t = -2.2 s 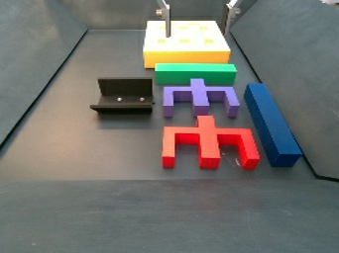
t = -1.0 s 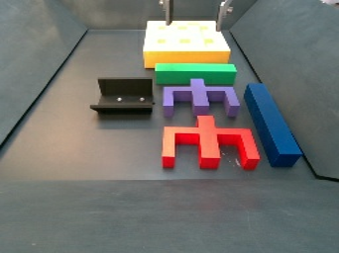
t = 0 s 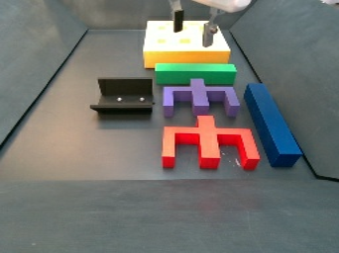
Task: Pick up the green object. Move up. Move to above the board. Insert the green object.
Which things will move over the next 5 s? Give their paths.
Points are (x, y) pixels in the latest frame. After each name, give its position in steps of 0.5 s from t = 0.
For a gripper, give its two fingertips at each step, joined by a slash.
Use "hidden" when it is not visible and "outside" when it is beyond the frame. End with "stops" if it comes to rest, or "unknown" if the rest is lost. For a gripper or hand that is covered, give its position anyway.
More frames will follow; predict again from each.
green rectangular bar: (195, 74) (195, 74) (195, 74) (195, 74) (195, 74) (195, 74) (195, 74) (195, 74) (193, 74) (193, 68) (196, 39)
gripper: (178, 30)/(205, 44) (184, 33)/(200, 49) (189, 33)/(194, 49) (200, 47)/(204, 64) (205, 55)/(208, 72) (208, 61)/(212, 78) (209, 67)/(211, 75) (209, 67)/(211, 75) (207, 67)/(210, 75) (206, 66)/(209, 73) (209, 41)/(212, 48)

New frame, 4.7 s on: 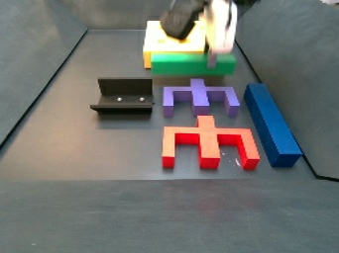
green rectangular bar: (193, 64) (198, 22) hidden hidden hidden hidden hidden hidden hidden (165, 1) (165, 9)
gripper: (207, 56)/(210, 63) (215, 12)/(218, 18) outside outside outside outside outside outside outside outside (158, 2)/(170, 3)

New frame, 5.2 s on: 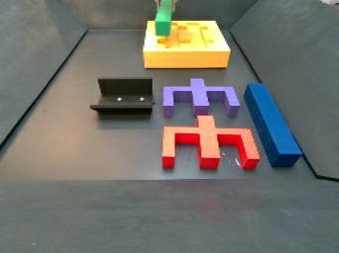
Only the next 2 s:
green rectangular bar: (165, 15) (170, 26) (171, 28) (172, 30) (173, 32)
gripper: (159, 7)/(171, 8) (164, 17)/(176, 17) (165, 20)/(177, 21) (165, 19)/(177, 20) (165, 22)/(177, 23)

